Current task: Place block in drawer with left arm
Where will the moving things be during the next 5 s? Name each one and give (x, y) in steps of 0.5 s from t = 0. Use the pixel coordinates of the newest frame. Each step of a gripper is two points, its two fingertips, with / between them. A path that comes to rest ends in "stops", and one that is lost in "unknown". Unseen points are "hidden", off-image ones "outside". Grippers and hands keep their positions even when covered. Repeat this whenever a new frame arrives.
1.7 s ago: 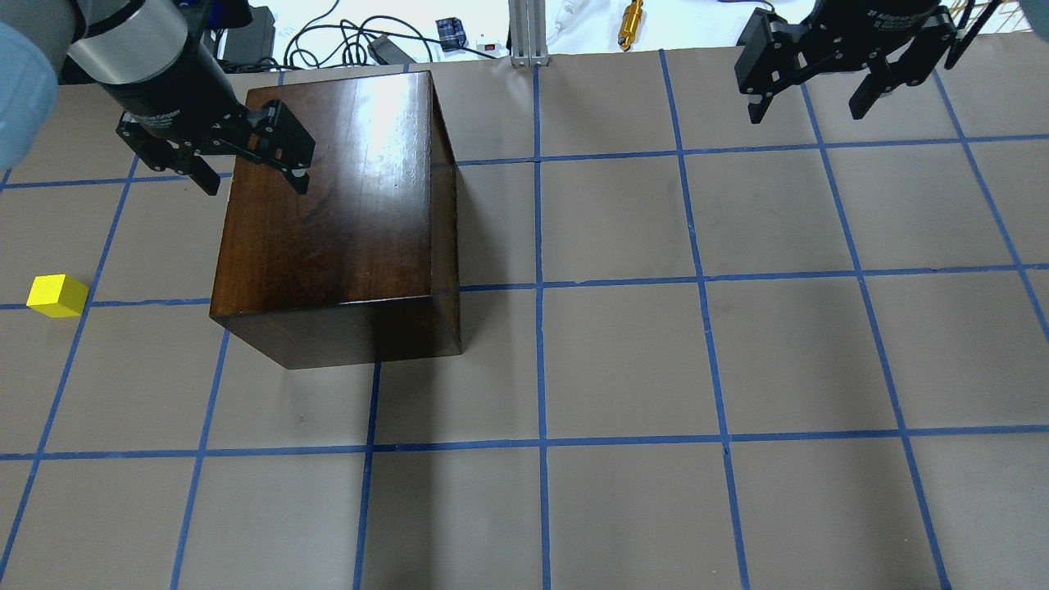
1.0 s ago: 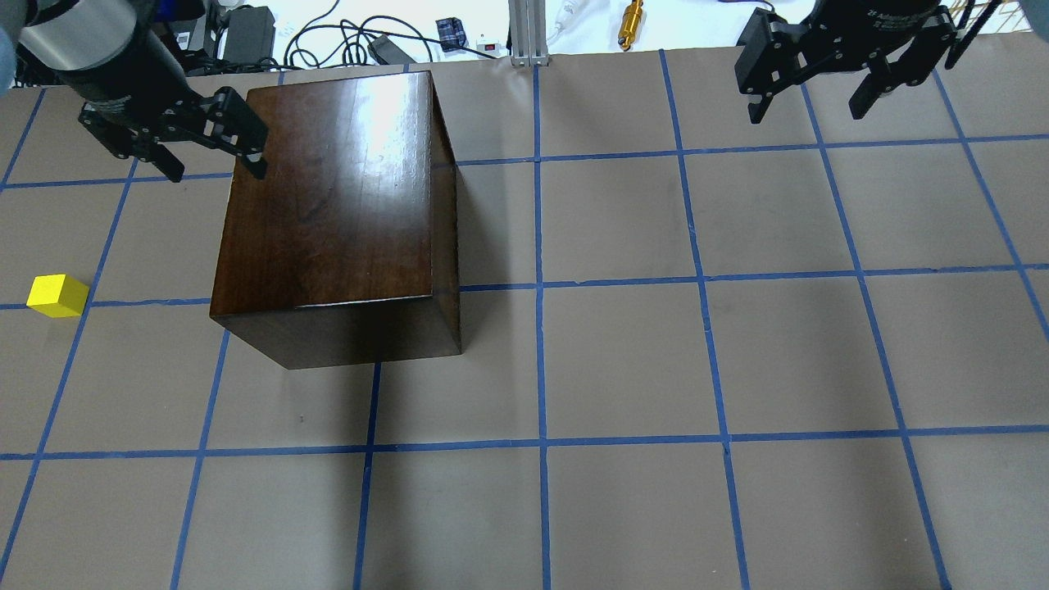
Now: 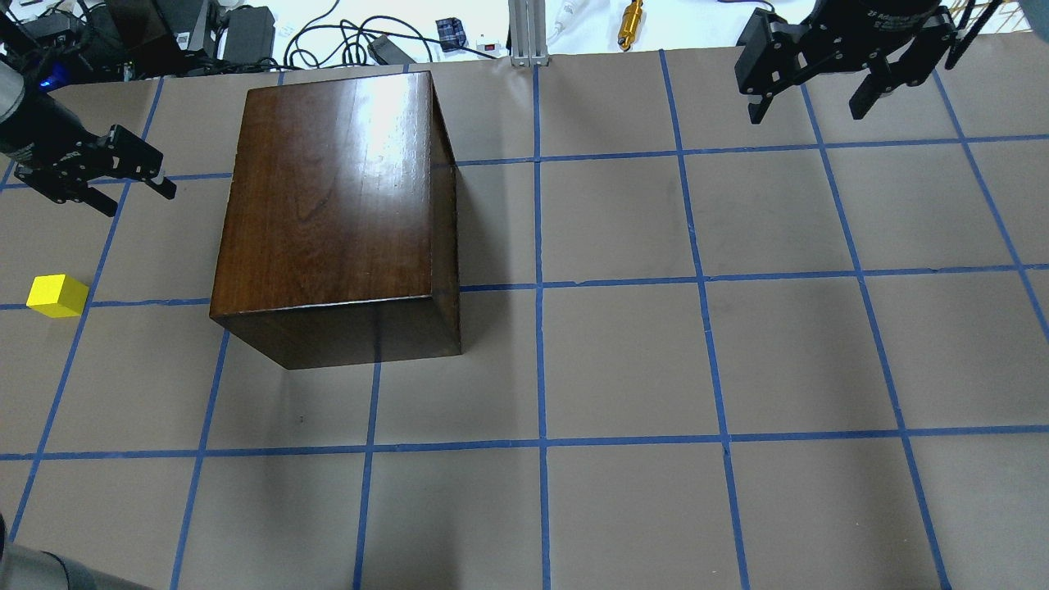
robot's left gripper: (123, 211)/(177, 194) (163, 219)/(215, 203) (180, 228)/(230, 214) (183, 229)/(233, 215) (184, 222)/(233, 207) (190, 226)/(239, 212) (194, 229)/(242, 215) (196, 230)/(244, 217) (191, 227)/(239, 214) (184, 227)/(233, 215) (172, 230)/(222, 218)

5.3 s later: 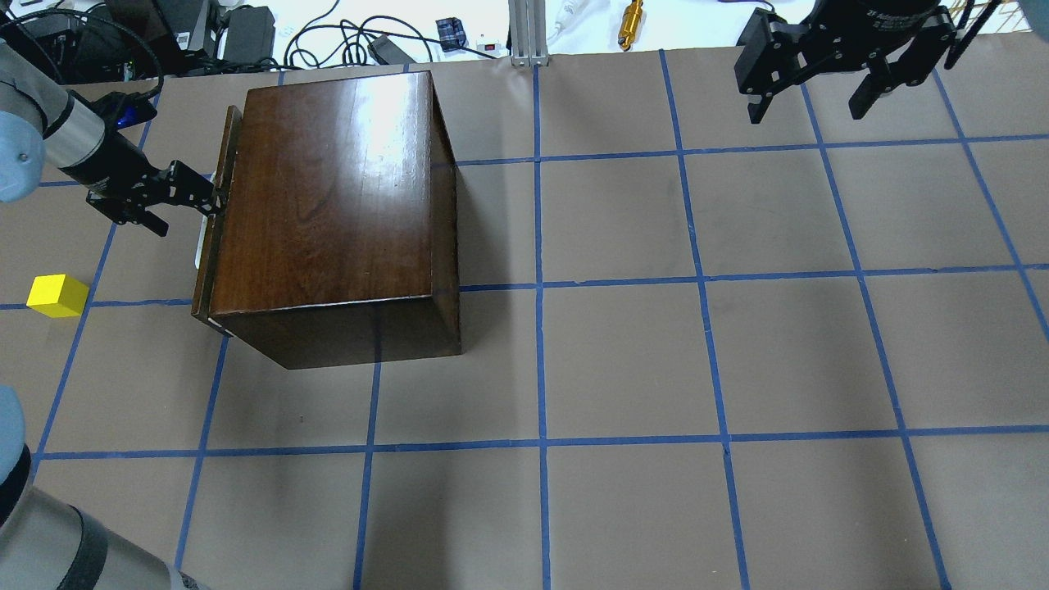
wooden drawer with metal handle: (302, 223) (283, 226) (266, 228) (250, 229) (237, 231) stops
robot's left gripper: (165, 233)/(214, 220) (148, 237)/(197, 224) (128, 244)/(177, 230) (114, 248)/(162, 234) (98, 253)/(146, 239) (93, 254)/(141, 241) (92, 252)/(140, 239) (92, 251)/(139, 238) (73, 238)/(123, 223) (36, 222)/(90, 207) outside/(38, 233)

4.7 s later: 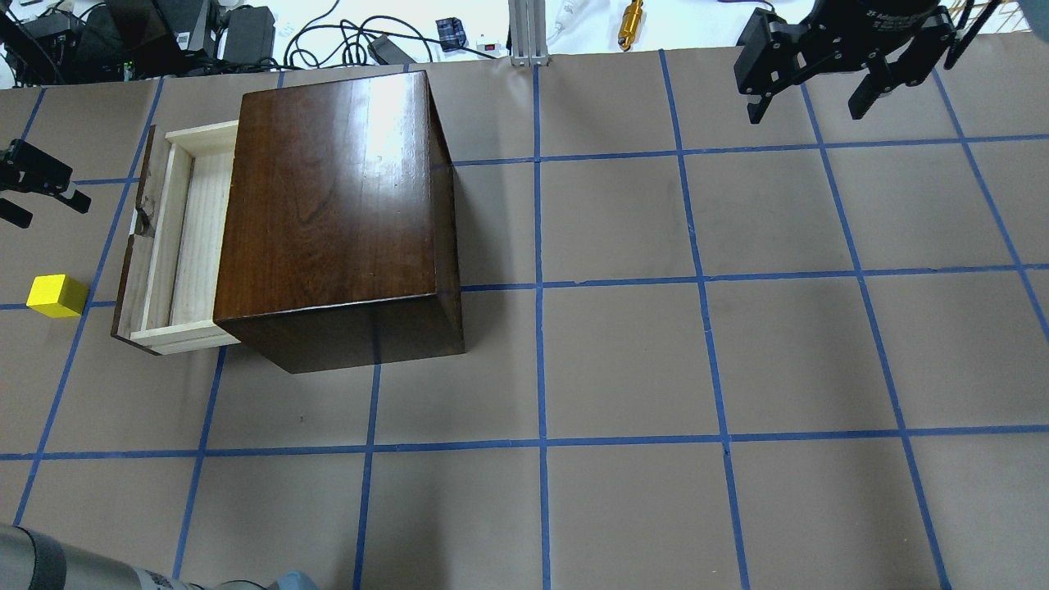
robot's left gripper: (12, 226)/(67, 218) outside/(14, 253) outside outside/(5, 296) (26, 264)/(23, 312) (48, 265)/(42, 313) (56, 272)/(48, 321) (59, 276)/(52, 324) (66, 273)/(58, 321) (70, 277)/(62, 322) (72, 286)/(66, 317)

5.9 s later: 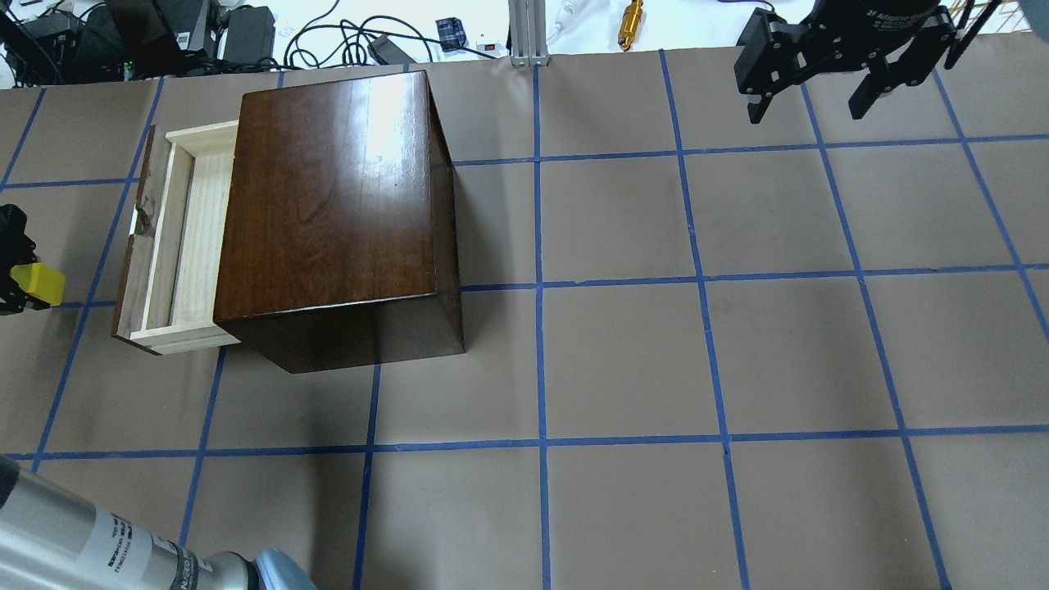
yellow block: (36, 285) (40, 244) (60, 197) (135, 182) (169, 198) (191, 207) (200, 212) stops
robot's left gripper: (50, 278)/(45, 306) (26, 252)/(18, 283) (75, 193)/(66, 226) (151, 176)/(145, 208) (187, 194)/(183, 225) (201, 205)/(198, 235) (214, 198)/(212, 232) (203, 184)/(200, 229) (156, 146)/(159, 192) (191, 135)/(217, 174) (245, 148)/(297, 174)

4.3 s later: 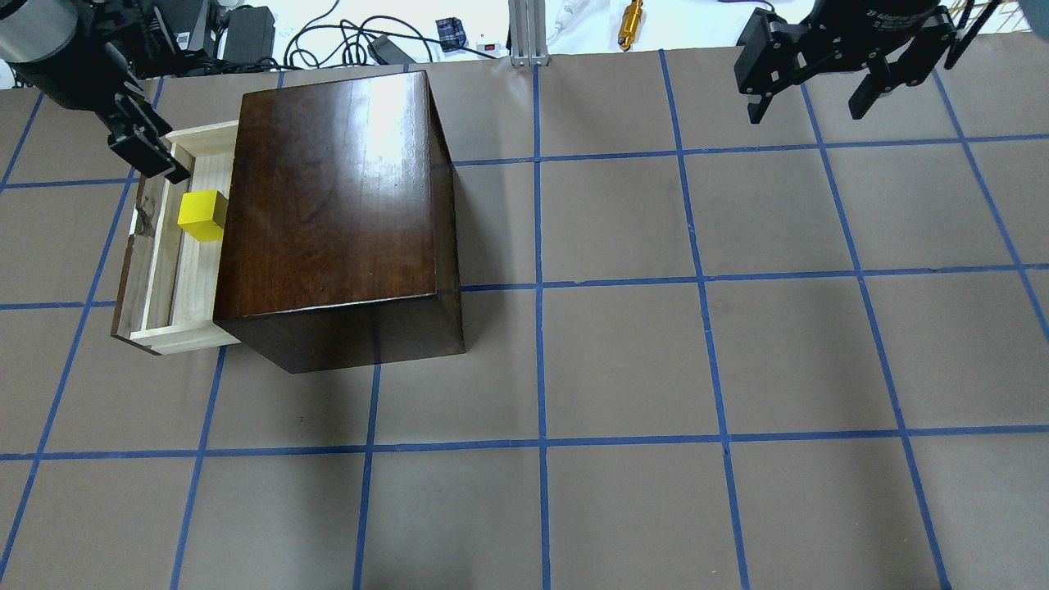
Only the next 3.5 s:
robot's left gripper: (168, 135)/(185, 177) (230, 144)/(272, 175) (260, 154)/(327, 169) (238, 169)/(320, 173) (225, 176)/(309, 174) stops

